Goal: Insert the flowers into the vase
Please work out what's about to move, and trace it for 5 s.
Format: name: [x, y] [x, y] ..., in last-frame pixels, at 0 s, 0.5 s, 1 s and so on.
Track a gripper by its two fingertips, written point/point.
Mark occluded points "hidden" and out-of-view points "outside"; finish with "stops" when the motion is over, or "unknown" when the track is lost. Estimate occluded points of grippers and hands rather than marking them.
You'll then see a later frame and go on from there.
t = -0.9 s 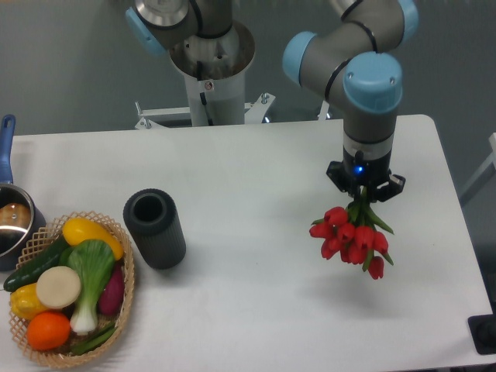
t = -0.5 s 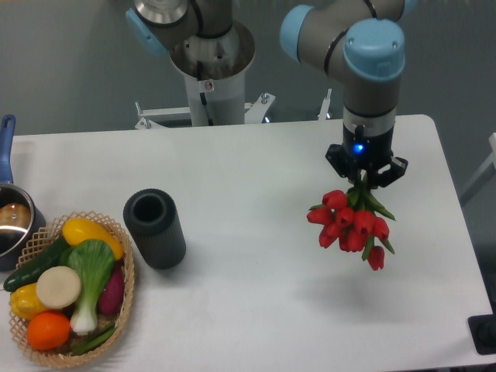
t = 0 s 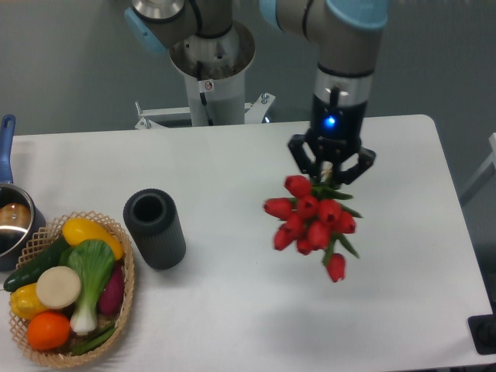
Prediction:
red tulip bouquet: [314, 219] [246, 206] [207, 190] [168, 173] [136, 165] [128, 183] [123, 197] [129, 207] [141, 207] [146, 205] [143, 202]
gripper: [325, 196]/[325, 196] [252, 202]/[252, 202] [189, 187]/[189, 187] [167, 173]/[167, 173] [136, 177]/[136, 177] [131, 191]/[131, 191] [133, 208]/[131, 206] [143, 219]/[135, 208] [166, 230]/[139, 196] [200, 226]/[166, 190] [264, 209]/[223, 184]

